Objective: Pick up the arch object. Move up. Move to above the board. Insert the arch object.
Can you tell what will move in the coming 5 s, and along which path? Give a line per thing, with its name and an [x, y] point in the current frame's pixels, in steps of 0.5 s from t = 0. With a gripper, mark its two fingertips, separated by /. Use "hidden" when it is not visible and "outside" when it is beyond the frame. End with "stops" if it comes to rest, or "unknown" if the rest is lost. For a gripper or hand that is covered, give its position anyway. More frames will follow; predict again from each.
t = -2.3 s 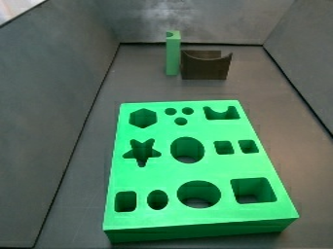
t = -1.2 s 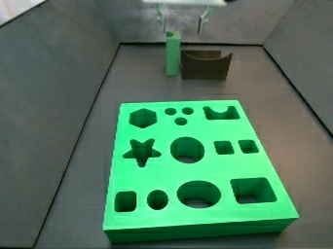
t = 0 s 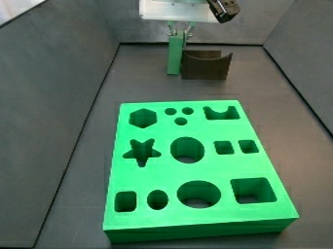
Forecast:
green arch block: [175, 53] [176, 51] [182, 33] [188, 12] [194, 0] [188, 0] [177, 0] [168, 0] [164, 0] [168, 0] [190, 4]
gripper: [187, 48]/[174, 47] [188, 46]/[174, 46] [190, 28]/[175, 27] [199, 5]/[185, 5] outside outside outside outside outside outside outside

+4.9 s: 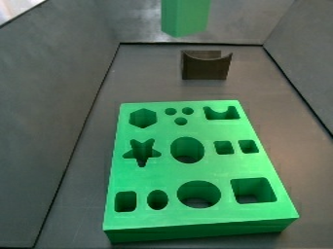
green arch block: [186, 0] [202, 22] [220, 36] [224, 51] [228, 66] [230, 81] [229, 88] [232, 88] [229, 90] [224, 100] [220, 108]
gripper: outside [217, 10]/[201, 4] [233, 32]/[220, 24] [236, 61]/[228, 51] [243, 72]/[235, 60] [239, 83]/[231, 72] [238, 93]/[229, 81] [241, 93]/[232, 81] [237, 93]/[229, 82] [233, 100]/[225, 88] [228, 113]/[221, 101]

